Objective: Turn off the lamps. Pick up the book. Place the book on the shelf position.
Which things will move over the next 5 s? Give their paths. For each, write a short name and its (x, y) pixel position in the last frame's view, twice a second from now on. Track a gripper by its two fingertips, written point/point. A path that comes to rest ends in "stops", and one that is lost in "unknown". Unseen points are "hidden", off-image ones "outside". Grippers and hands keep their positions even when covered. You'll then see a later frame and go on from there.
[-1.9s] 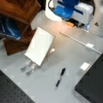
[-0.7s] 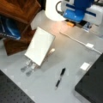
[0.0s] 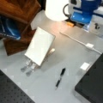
gripper: (80, 23)/(95, 28) (86, 22)/(100, 27) (91, 21)/outside (92, 22)/outside (92, 25)/outside (95, 27)/(101, 29) (98, 28)/(98, 28) (99, 29)/(99, 29) (99, 30)/(99, 30) (99, 36)/(99, 36) (98, 40)/(98, 40)

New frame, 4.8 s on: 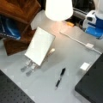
gripper: (99, 38)/(99, 38) (97, 42)/(97, 42) (97, 43)/(97, 43) (97, 46)/(97, 46) (96, 47)/(96, 47) (96, 49)/(96, 49) (95, 51)/(95, 51) (96, 49)/(96, 49) (98, 44)/(98, 44) (99, 40)/(99, 40) (101, 35)/(101, 35)

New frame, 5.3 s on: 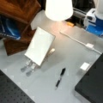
gripper: (99, 35)/(99, 35) (93, 36)/(93, 36) (90, 41)/(90, 41) (91, 42)/(91, 42) (91, 46)/(91, 46) (91, 48)/(91, 48) (94, 49)/(94, 49) (96, 49)/(96, 49) (97, 45)/(97, 45) (98, 42)/(98, 42) (100, 38)/(100, 38)

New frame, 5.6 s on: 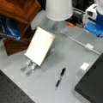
gripper: (99, 36)/(99, 36) (94, 35)/(98, 37) (89, 31)/(101, 37) (84, 30)/(99, 37) (77, 27)/(92, 34) (64, 28)/(78, 37) (56, 32)/(70, 41) (52, 35)/(65, 44) (52, 41)/(63, 50) (52, 40)/(62, 49) (50, 40)/(60, 47)

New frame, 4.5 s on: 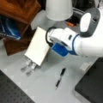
cream-colored book: (40, 46) (40, 46) (40, 46) (40, 46) (40, 46) (40, 46) (40, 46) (39, 46) (39, 46) (38, 44) (37, 41)
gripper: (52, 40)/(62, 49) (50, 40)/(60, 47) (48, 40)/(57, 46) (46, 39)/(54, 45) (45, 37)/(53, 43) (45, 38)/(52, 43) (45, 38)/(52, 43) (45, 38)/(51, 42) (47, 40)/(49, 41) (47, 40)/(48, 40) (48, 37)/(49, 37)

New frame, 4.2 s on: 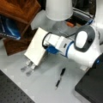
cream-colored book: (39, 46) (38, 43) (37, 40) (36, 37) (36, 29) (38, 23) (41, 18) (43, 12) (43, 6) (39, 3) (35, 3)
gripper: (48, 40)/(48, 40) (47, 39)/(48, 39) (47, 36)/(48, 36) (45, 31)/(46, 31) (44, 25)/(45, 25) (47, 18)/(47, 18) (51, 14)/(51, 14) (53, 7)/(54, 7) (53, 1)/(53, 2) outside outside

